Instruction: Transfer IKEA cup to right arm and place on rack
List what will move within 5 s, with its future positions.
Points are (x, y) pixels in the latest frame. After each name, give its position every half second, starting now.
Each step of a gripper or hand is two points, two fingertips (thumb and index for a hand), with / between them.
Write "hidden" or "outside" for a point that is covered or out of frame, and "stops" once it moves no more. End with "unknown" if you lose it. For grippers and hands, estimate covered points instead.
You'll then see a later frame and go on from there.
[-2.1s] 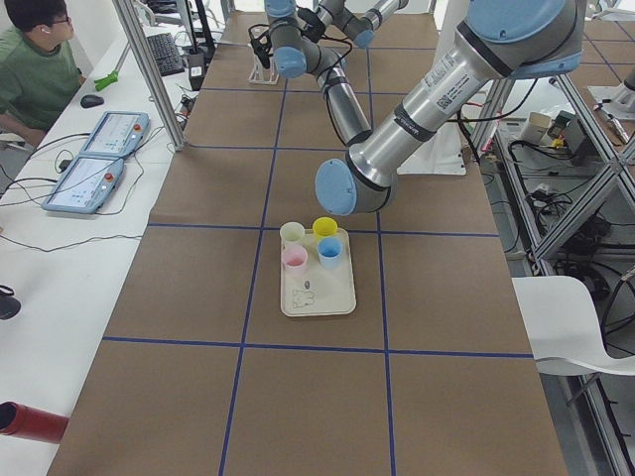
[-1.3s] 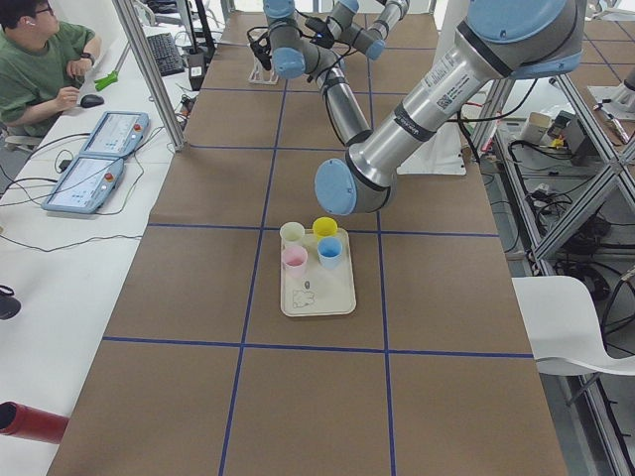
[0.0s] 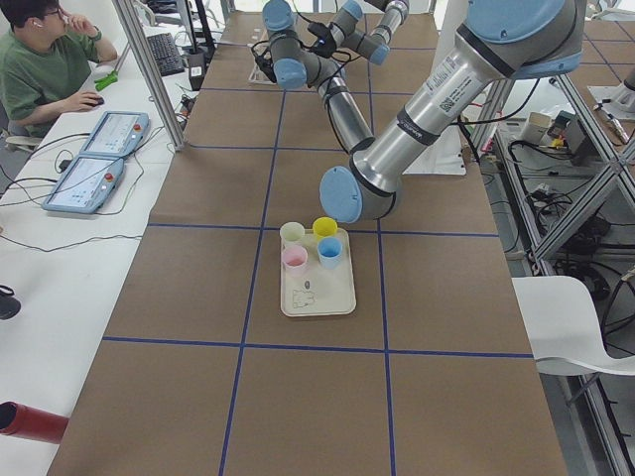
robot's left gripper: (299, 78)/(298, 77) (300, 77)/(299, 77) (302, 76)/(301, 76) (304, 70)/(303, 69) (305, 69)/(305, 69) (306, 69)/(306, 69) (307, 69)/(306, 68) (309, 69)/(308, 69) stops
robot's right gripper: (308, 87)/(291, 75) (309, 86)/(291, 74) (310, 87)/(292, 74) (313, 83)/(295, 72) stops

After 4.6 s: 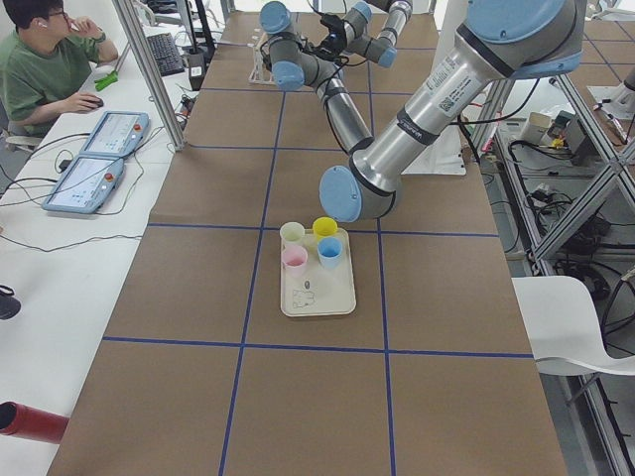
robot's left gripper: (313, 72)/(312, 72) (313, 72)/(312, 71) (315, 74)/(310, 66) (310, 75)/(296, 53) (298, 85)/(285, 63) (284, 111)/(272, 89) (281, 133)/(275, 111) (285, 144)/(280, 121) (289, 144)/(285, 122) stops
robot's right gripper: (317, 79)/(300, 69) (315, 79)/(301, 71) (315, 79)/(302, 72) (314, 80)/(301, 72) (305, 87)/(294, 78) (289, 81)/(280, 70) (278, 56)/(269, 43) (277, 23)/(267, 12) (274, 1)/outside (275, 6)/(264, 7) (278, 13)/(267, 15)

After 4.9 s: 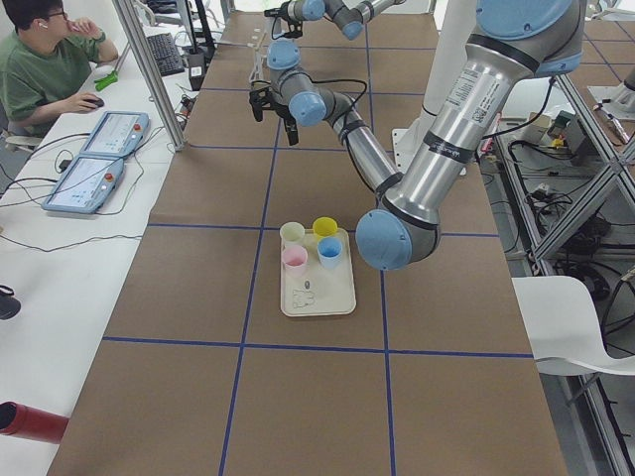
robot's left gripper: (292, 144)/(287, 121) (293, 144)/(288, 121) (293, 143)/(288, 120) (293, 143)/(288, 120) (293, 143)/(288, 120) (294, 144)/(289, 121) (294, 144)/(289, 121) (294, 144)/(289, 121) (294, 143)/(289, 121) (292, 148)/(288, 126) (289, 175)/(291, 156)
robot's right gripper: (277, 12)/(266, 13) (279, 16)/(267, 17) (279, 20)/(268, 22) (280, 22)/(269, 24) (279, 25)/(268, 27) (279, 26)/(268, 29) (281, 28)/(266, 31) (281, 27)/(265, 31) (279, 24)/(263, 23) (283, 35)/(267, 23) (283, 51)/(271, 33)

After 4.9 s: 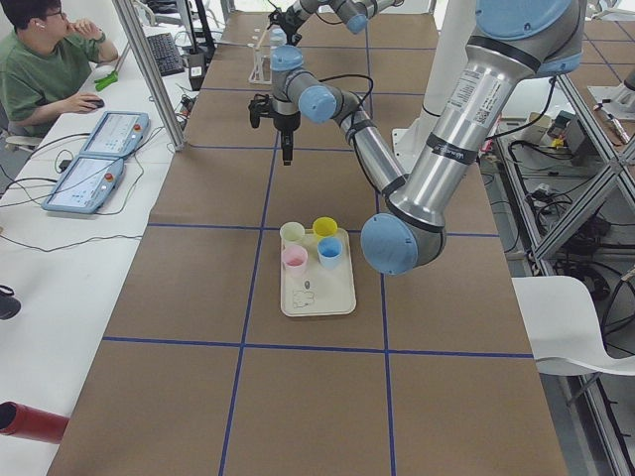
pink cup: (295, 261) (295, 261) (295, 261) (295, 261) (295, 261) (295, 261) (295, 261) (295, 257) (295, 246) (295, 235) (290, 209)
hand on the right: (71, 29)/(66, 23) (72, 29)/(67, 24) (72, 29)/(67, 24) (72, 30)/(67, 25) (72, 30)/(67, 25) (72, 30)/(67, 25) (71, 30)/(66, 26) (70, 31)/(66, 28) (69, 31)/(66, 31) (69, 32)/(67, 34) (68, 32)/(66, 36)
robot's left gripper: (287, 165)/(287, 145) (296, 208)/(301, 188) (295, 247)/(302, 224) (288, 272)/(293, 247) (289, 275)/(293, 250) (295, 278)/(298, 252) (295, 277)/(298, 255) (296, 269)/(297, 262) (297, 259)/(297, 258) (295, 245)/(295, 245) (294, 218)/(294, 217)
robot's right gripper: (283, 48)/(270, 30) (284, 58)/(274, 41) (285, 62)/(276, 47) (285, 64)/(276, 49) (285, 65)/(276, 50) (285, 65)/(276, 51) (285, 66)/(277, 52) stops

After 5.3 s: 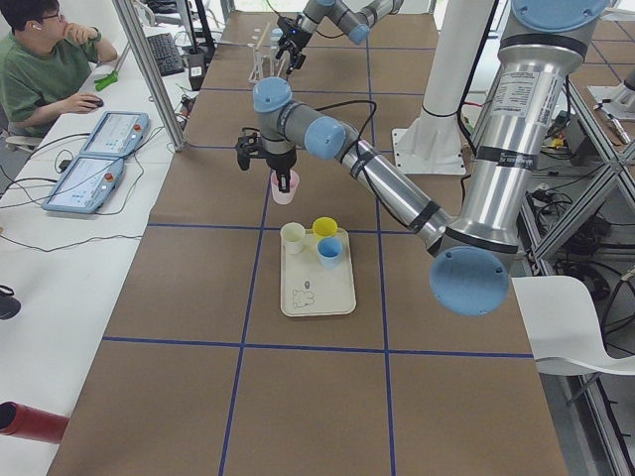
pink cup: (284, 186) (282, 157) (279, 127) (277, 97) hidden hidden hidden hidden hidden hidden hidden
hand on the left: (93, 95)/(101, 99) (93, 95)/(101, 99) (93, 95)/(101, 99) (93, 95)/(101, 99) (85, 81)/(93, 85) (79, 69)/(87, 73) outside outside outside outside outside
hand on the right: (67, 32)/(65, 37) (66, 31)/(63, 36) (65, 30)/(60, 36) (64, 30)/(58, 36) (37, 54)/(30, 60) (15, 71)/(7, 78) (9, 68)/(2, 73) (12, 71)/(4, 76) (17, 76)/(8, 80) stops
robot's left gripper: (286, 190)/(286, 189) (286, 137)/(286, 136) (289, 110)/(289, 109) (282, 95)/(282, 95) (286, 87)/(286, 87) (295, 82)/(295, 82) (305, 82)/(305, 82) (309, 80)/(309, 80) (310, 80)/(310, 79) (310, 80)/(310, 79) (316, 82)/(300, 70)
robot's right gripper: (288, 74)/(278, 60) (288, 82)/(275, 69) (290, 91)/(276, 78) (298, 96)/(283, 83) (305, 97)/(291, 83) (310, 98)/(295, 84) stops

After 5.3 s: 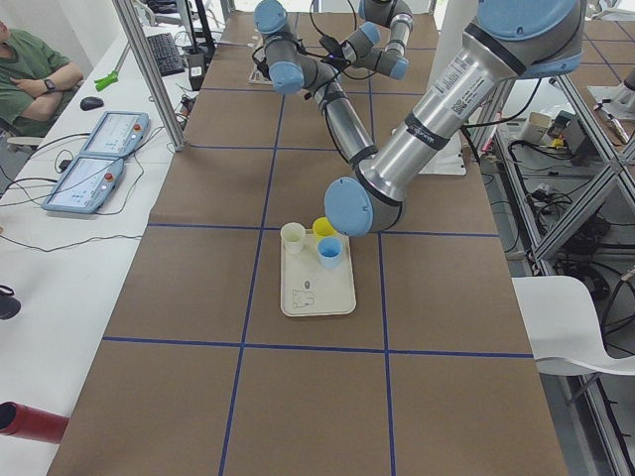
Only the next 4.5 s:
pink cup: hidden hidden hidden hidden (275, 36) (274, 38) (273, 40) (272, 43) (271, 45) (270, 48)
robot's left gripper: (314, 83)/(296, 66) (298, 103)/(282, 82) (285, 131)/(276, 109) (286, 151)/(282, 129) (288, 154)/(285, 133) stops
robot's right gripper: (305, 98)/(295, 87) (293, 95)/(284, 81) (284, 77)/(275, 63) (281, 55)/(270, 44) (279, 31)/(267, 27) (278, 20)/(266, 21) (277, 22)/(266, 25) (277, 23)/(266, 26) (277, 25)/(266, 29) (277, 28)/(266, 31)

